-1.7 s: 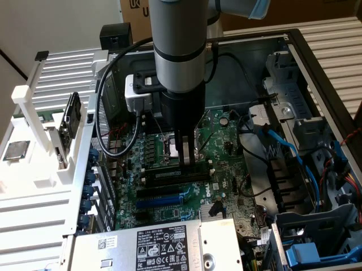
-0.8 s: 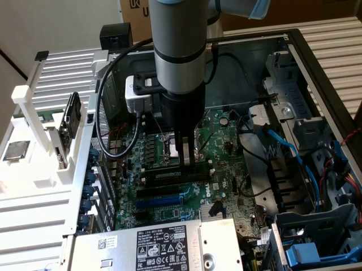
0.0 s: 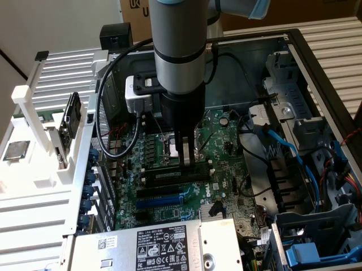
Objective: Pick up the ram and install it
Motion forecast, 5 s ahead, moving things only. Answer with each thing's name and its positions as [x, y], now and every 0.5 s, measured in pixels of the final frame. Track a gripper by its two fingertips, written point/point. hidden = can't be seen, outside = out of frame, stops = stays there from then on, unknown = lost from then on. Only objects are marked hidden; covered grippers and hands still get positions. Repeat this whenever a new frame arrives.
black two-finger gripper: [188, 173]/[187, 170] [188, 174]/[187, 169] [188, 175]/[187, 167] [188, 176]/[187, 166] [188, 177]/[187, 164] [186, 173]/[185, 163] [185, 168]/[184, 162] [184, 166]/[183, 161] stops

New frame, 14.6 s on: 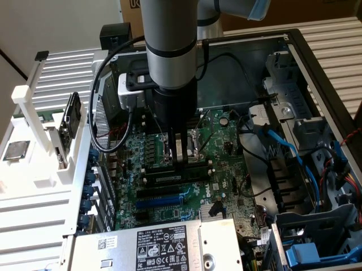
black two-finger gripper: [180, 171]/[179, 168] [180, 169]/[179, 166] [180, 167]/[179, 165] [179, 166]/[179, 163] [179, 164]/[179, 161] stops

